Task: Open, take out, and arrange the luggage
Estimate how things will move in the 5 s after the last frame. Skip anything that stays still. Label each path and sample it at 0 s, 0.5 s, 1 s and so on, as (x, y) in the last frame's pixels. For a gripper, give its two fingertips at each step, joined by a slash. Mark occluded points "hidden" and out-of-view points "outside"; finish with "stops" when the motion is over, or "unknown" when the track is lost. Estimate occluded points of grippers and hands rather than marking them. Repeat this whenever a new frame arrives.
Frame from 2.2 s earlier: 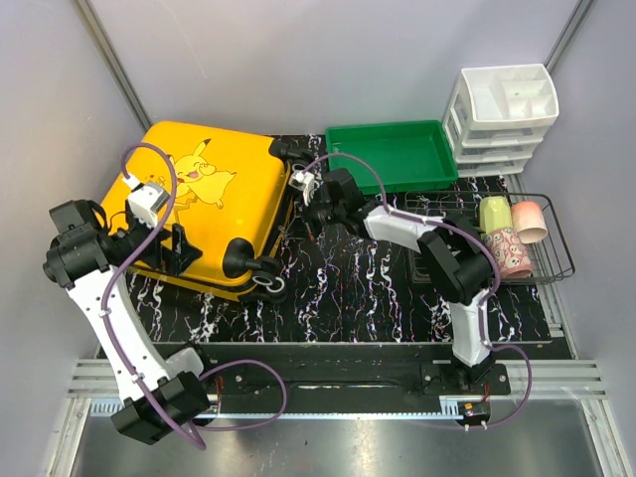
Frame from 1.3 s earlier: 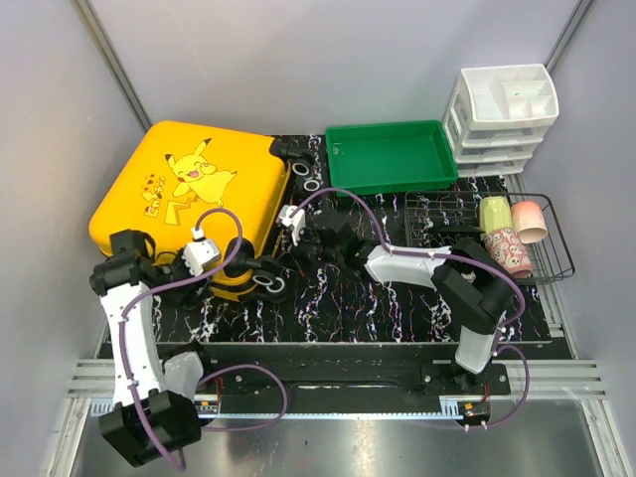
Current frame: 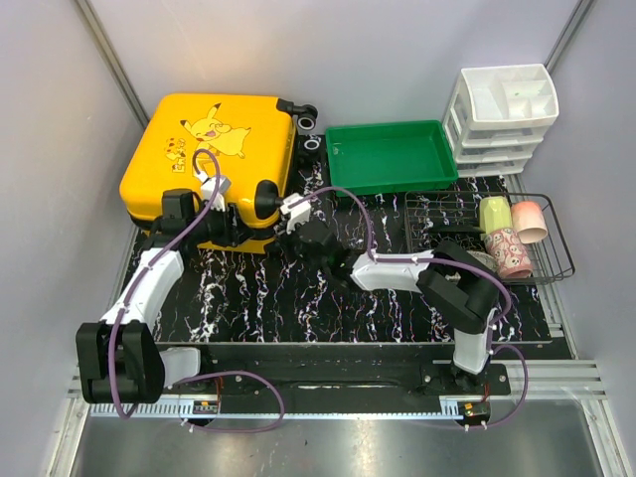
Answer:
robot's left gripper: (245, 230)/(255, 232) (207, 215)/(227, 218) (212, 232)/(235, 240) (213, 232)/(236, 239) (211, 230)/(234, 235) (206, 225)/(230, 228) (203, 225)/(227, 226) (197, 223)/(219, 221) (193, 225)/(215, 221) (180, 206)/(207, 206) (181, 220)/(209, 221)
robot's right gripper: (277, 236)/(277, 236) (255, 262)/(255, 262) (262, 258)/(275, 244) (288, 260)/(308, 246) (267, 251)/(289, 240) (275, 238)/(279, 236) (263, 248)/(263, 248) (240, 248)/(240, 248) (228, 249)/(230, 247) (223, 282)/(236, 253) (283, 226)/(300, 200)

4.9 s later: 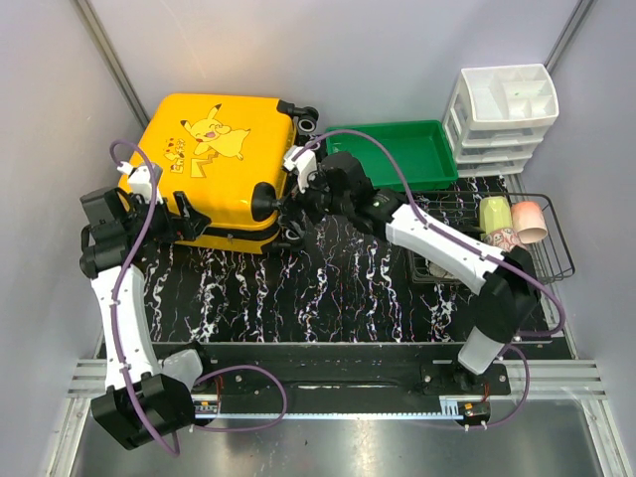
yellow Pikachu suitcase: (216, 172) (216, 172) (215, 172) (214, 173) (212, 174) (212, 185) (214, 188) (215, 188) (215, 187) (217, 183) (220, 180)
robot's left gripper: (181, 217)/(209, 218) (183, 225)/(211, 226) (187, 228)/(211, 228) (183, 231)/(210, 235) (190, 254)/(215, 255) (180, 247)/(203, 243) (163, 234)/(190, 229) (164, 232)/(190, 228) (169, 244)/(196, 238) (171, 241)/(189, 234) (148, 210)/(164, 203)
robot's right gripper: (280, 222)/(298, 197) (280, 235)/(295, 210) (283, 227)/(297, 204) (296, 215)/(311, 189) (285, 218)/(289, 209) (237, 265)/(243, 250) (280, 189)/(294, 170) (315, 132)/(334, 120) (304, 170)/(318, 151) (303, 171)/(314, 155) (294, 248)/(294, 247)

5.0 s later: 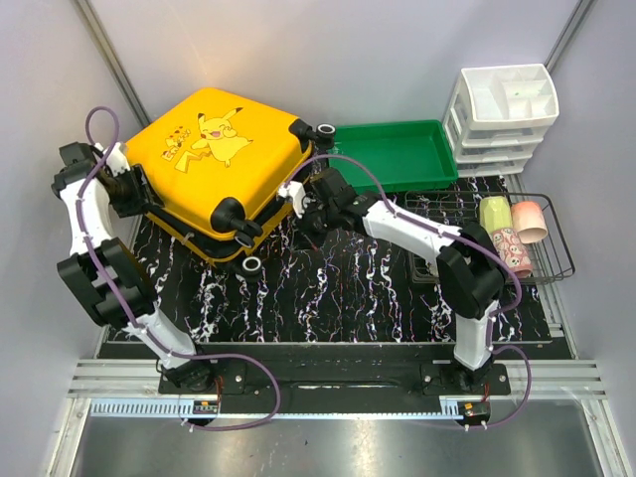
yellow Pikachu suitcase: (220, 180) (220, 180) (220, 180) (220, 180) (216, 181) (204, 191) (215, 198) (240, 186) (238, 177) stops
robot's left gripper: (150, 209)/(165, 203) (139, 209)/(170, 203) (141, 220)/(177, 220) (143, 226)/(179, 225) (147, 232)/(182, 227) (139, 235)/(175, 229) (140, 225)/(167, 212) (166, 178)/(186, 167) (161, 164)/(189, 162) (149, 230)/(187, 233) (165, 250)/(182, 248)
robot's right gripper: (294, 247)/(294, 247) (325, 140)/(344, 119) (314, 163)/(330, 146) (309, 161)/(323, 144) (306, 163)/(314, 152) (289, 191)/(299, 180) (305, 205)/(316, 194) (316, 219)/(329, 211) (295, 228)/(308, 223) (286, 231)/(299, 227) (289, 234)/(303, 230)

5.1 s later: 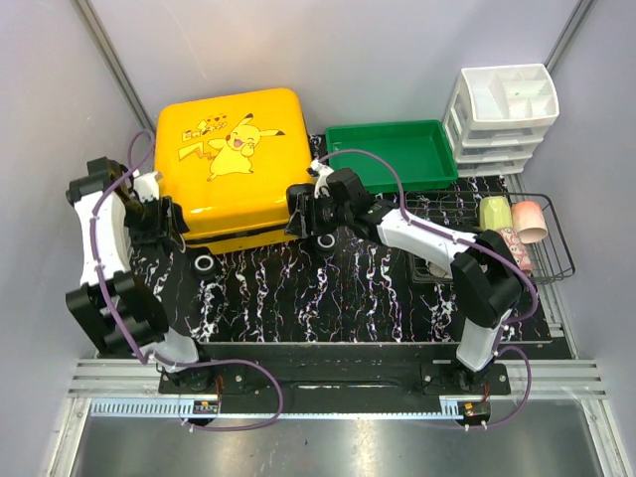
yellow Pikachu suitcase: (237, 176) (242, 165) (241, 167) (240, 168) (240, 168) (237, 161) (232, 148) (229, 144) (224, 141) (206, 137) (181, 135)
robot's left gripper: (164, 247)/(182, 244) (155, 213)/(176, 210) (182, 160)/(216, 174) (292, 216)/(321, 231) (296, 218)/(313, 222) (262, 186)/(283, 190) (225, 179)/(260, 188) (187, 140)/(230, 166) (206, 142)/(234, 177) (166, 132)/(168, 134) (73, 111)/(75, 113)
robot's right gripper: (288, 233)/(302, 229) (275, 231)/(292, 225) (328, 176)/(347, 170) (346, 187)/(370, 187) (352, 190)/(375, 189) (334, 189)/(346, 189) (267, 161)/(277, 159) (238, 156)/(247, 153) (222, 154)/(232, 149) (227, 157)/(239, 149) (303, 177)/(322, 171)

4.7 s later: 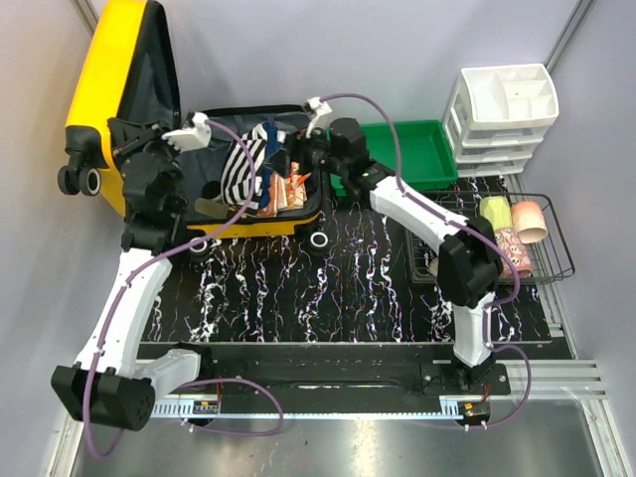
yellow Pikachu suitcase: (193, 135) (174, 135) (166, 137) stops
green plastic tray: (391, 156) (391, 156) (391, 156) (391, 156) (391, 156) (391, 156) (391, 156) (391, 156) (388, 169) (388, 176) (388, 176)
robot's left gripper: (116, 121)/(118, 123) (57, 104)/(60, 106) (55, 91)/(85, 118) (85, 90)/(128, 119) (156, 143)/(195, 161) (200, 161)/(233, 174) (220, 168)/(249, 177) (231, 170)/(257, 179) (227, 167)/(252, 171) (243, 168)/(265, 174) (251, 172)/(254, 173)
robot's right gripper: (265, 162)/(282, 155) (308, 196)/(329, 188) (322, 199)/(344, 191) (321, 192)/(341, 189) (304, 205)/(318, 205) (303, 207)/(319, 206) (338, 178)/(358, 163) (356, 178)/(375, 166) (356, 203)/(369, 199) (352, 193)/(368, 188) (343, 150)/(358, 145)

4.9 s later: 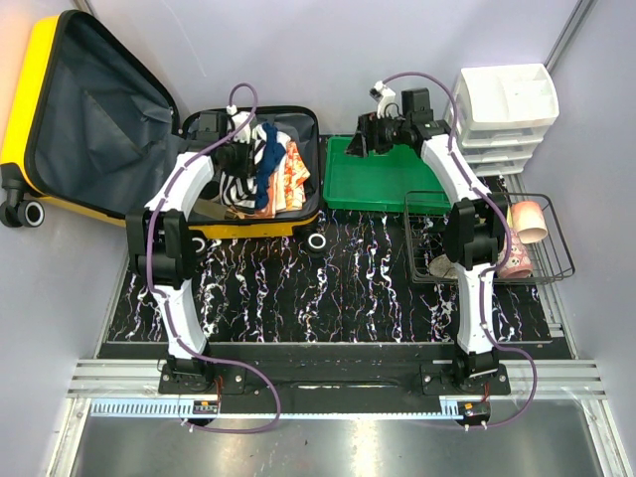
black-and-white striped garment: (242, 169) (246, 168) (265, 172) (291, 171) (319, 169) (341, 167) (354, 168) (367, 169) (374, 171) (369, 173) (365, 175)
robot's left gripper: (249, 172)/(255, 174) (255, 168)/(256, 168) (269, 169)/(269, 169) (282, 182)/(283, 182) (286, 177)/(287, 179) (280, 150)/(294, 165) (274, 152)/(289, 165) (257, 161)/(274, 172) (232, 151)/(254, 159) (253, 159)/(274, 170) (260, 159)/(267, 162)
robot's right gripper: (344, 154)/(360, 149) (331, 140)/(346, 136) (315, 156)/(326, 139) (286, 182)/(285, 148) (295, 175)/(295, 175) (362, 124)/(362, 124) (371, 157)/(371, 157) (374, 188)/(374, 165) (363, 168)/(372, 154) (347, 195)/(355, 183) (344, 180)/(358, 164)

